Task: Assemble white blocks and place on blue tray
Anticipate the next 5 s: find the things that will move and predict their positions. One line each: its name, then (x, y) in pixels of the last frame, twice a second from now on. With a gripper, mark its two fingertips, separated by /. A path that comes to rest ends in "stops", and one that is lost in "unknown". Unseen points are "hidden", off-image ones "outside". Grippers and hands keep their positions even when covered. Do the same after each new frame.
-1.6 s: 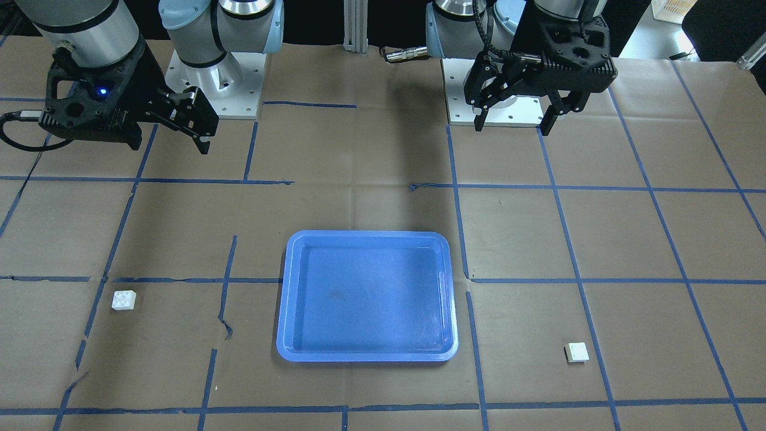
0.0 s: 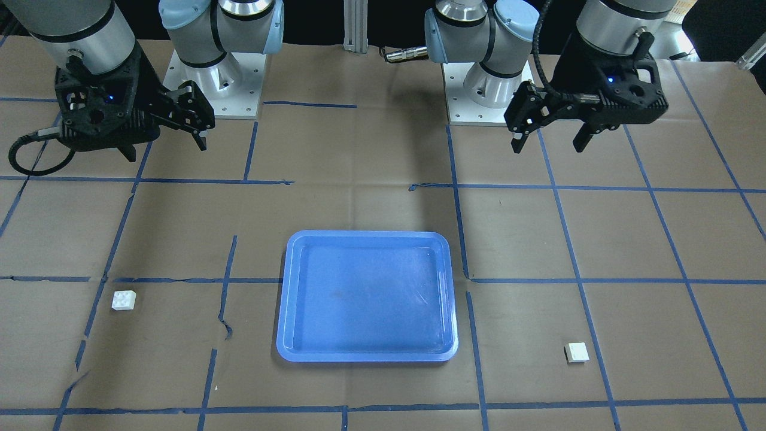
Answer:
white block: (123, 300) (123, 300) (123, 300) (123, 300) (123, 300) (123, 300) (123, 301) (121, 302) (119, 303) (131, 299) (151, 294)
white block: (577, 352) (577, 352) (577, 352) (577, 352) (578, 352) (579, 353) (549, 345) (478, 325) (408, 305) (376, 289) (366, 274)
robot's left gripper: (574, 151)/(518, 151) (620, 207)/(570, 209) (622, 287)/(574, 286) (603, 326)/(560, 326) (597, 342)/(558, 341) (593, 347)/(561, 347) (588, 350)/(571, 349) (525, 344)/(507, 337) (412, 316)/(402, 302) (370, 285)/(370, 271) (366, 280)/(368, 265)
robot's right gripper: (202, 148)/(138, 158) (165, 152)/(110, 190) (101, 174)/(72, 227) (59, 225)/(42, 279) (80, 275)/(66, 324) (122, 282)/(111, 325) (130, 280)/(121, 321) (126, 288)/(119, 314) (122, 295)/(117, 311) (113, 298)/(107, 315) (147, 289)/(142, 307)

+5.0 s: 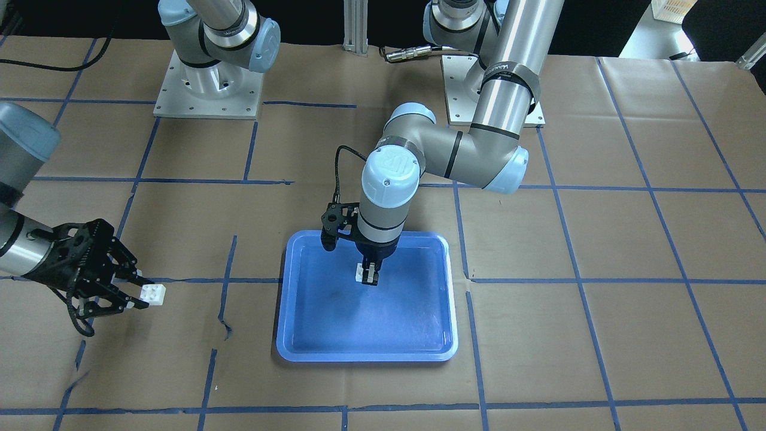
white block: (153, 293) (179, 286) (209, 281) (255, 279) (300, 278) (340, 277) (344, 276) (348, 276) (351, 275) stops
robot's left gripper: (367, 280)/(369, 265) (370, 282)/(372, 267) (372, 286)/(373, 264) (386, 292)/(387, 252) (438, 238)/(431, 192) (464, 195)/(442, 151) (490, 181)/(448, 147) (504, 166)/(447, 151) (513, 154)/(455, 154) (525, 157)/(467, 159) (529, 159)/(471, 161)
robot's right gripper: (151, 288)/(146, 306) (186, 276)/(181, 293) (198, 274)/(194, 291) (224, 275)/(220, 292) (290, 274)/(286, 290) (339, 270)/(337, 285) (346, 275)/(344, 289) (346, 271)/(345, 285) (350, 269)/(349, 283) stops

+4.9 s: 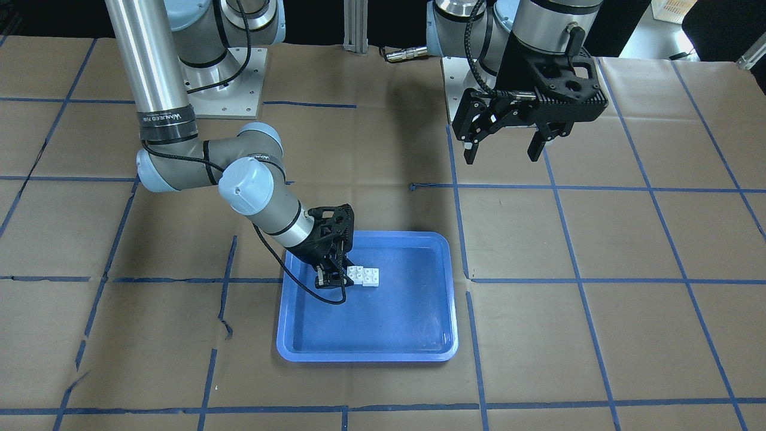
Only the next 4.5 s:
robot's right gripper: (352, 269)/(351, 283) (352, 269)/(351, 284) (353, 269)/(351, 284) (353, 268)/(351, 285) (353, 270)/(351, 292) (336, 269)/(328, 312) (285, 247)/(263, 295) (229, 222)/(183, 259) (207, 176)/(146, 183) (204, 141)/(145, 134)

